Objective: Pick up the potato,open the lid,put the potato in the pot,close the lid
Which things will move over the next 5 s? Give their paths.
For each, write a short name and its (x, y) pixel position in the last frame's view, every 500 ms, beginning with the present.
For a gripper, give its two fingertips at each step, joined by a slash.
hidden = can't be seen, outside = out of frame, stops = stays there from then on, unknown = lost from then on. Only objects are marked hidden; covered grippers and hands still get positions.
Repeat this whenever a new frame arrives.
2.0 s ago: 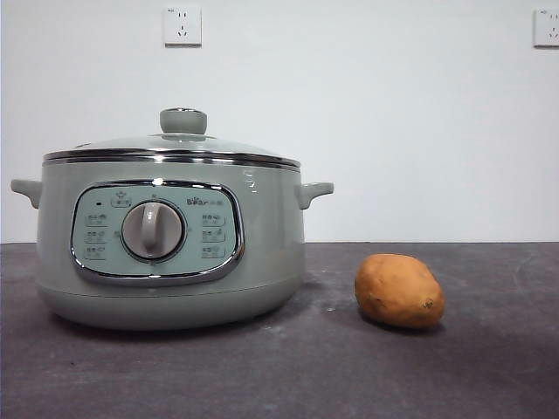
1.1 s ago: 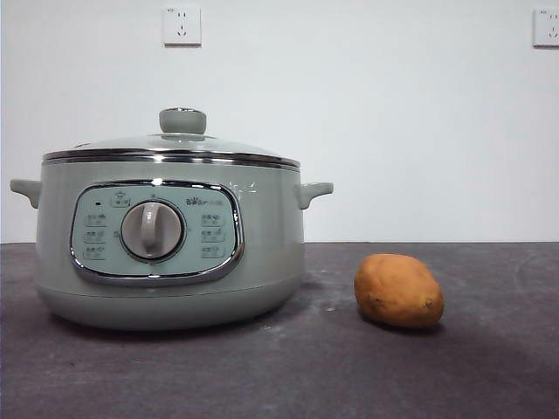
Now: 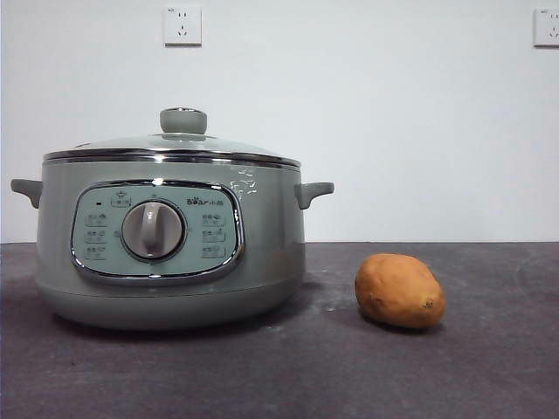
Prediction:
orange-brown potato: (399, 291) (399, 291) (399, 291) (400, 291) (404, 291) (441, 180) (466, 115) (455, 104) (374, 38) (254, 38) hidden
glass pot lid with knob: (172, 143) (172, 143) (172, 143) (172, 143) (172, 143) (172, 143) (172, 143) (167, 131) (140, 64) hidden hidden
left gripper: outside outside outside outside outside (90, 48)/(129, 31) (161, 126)/(209, 113) (161, 118)/(206, 117) (131, 38)/(176, 37) outside outside
right gripper: outside outside (389, 48)/(475, 88) (353, 231)/(442, 244) (358, 305)/(431, 301) (392, 194)/(475, 190) (412, 129)/(504, 125) (403, 116)/(493, 115) (329, 37)/(409, 57) (209, 53)/(277, 76) (165, 209)/(226, 218)

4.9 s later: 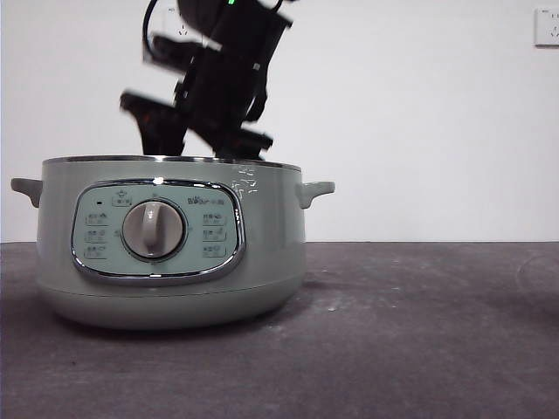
glass pot lid with knob: hidden hidden hidden (108, 27) (147, 104) (167, 129) (173, 143) stops
left gripper: outside outside outside outside (146, 77)/(191, 82) (163, 113)/(208, 115) (166, 133)/(211, 133) (164, 127)/(210, 126) (165, 112)/(214, 103) outside outside
right gripper: (166, 205)/(225, 214) (160, 238)/(234, 246) (163, 149)/(241, 155) outside outside outside outside outside outside outside outside

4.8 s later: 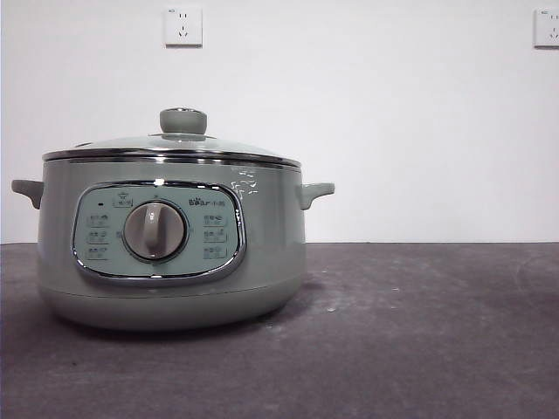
right gripper: outside (535, 59)/(542, 72) (537, 62)/(545, 74) (539, 67)/(548, 79) (540, 68)/(549, 81) (541, 69)/(550, 82) outside outside outside outside outside

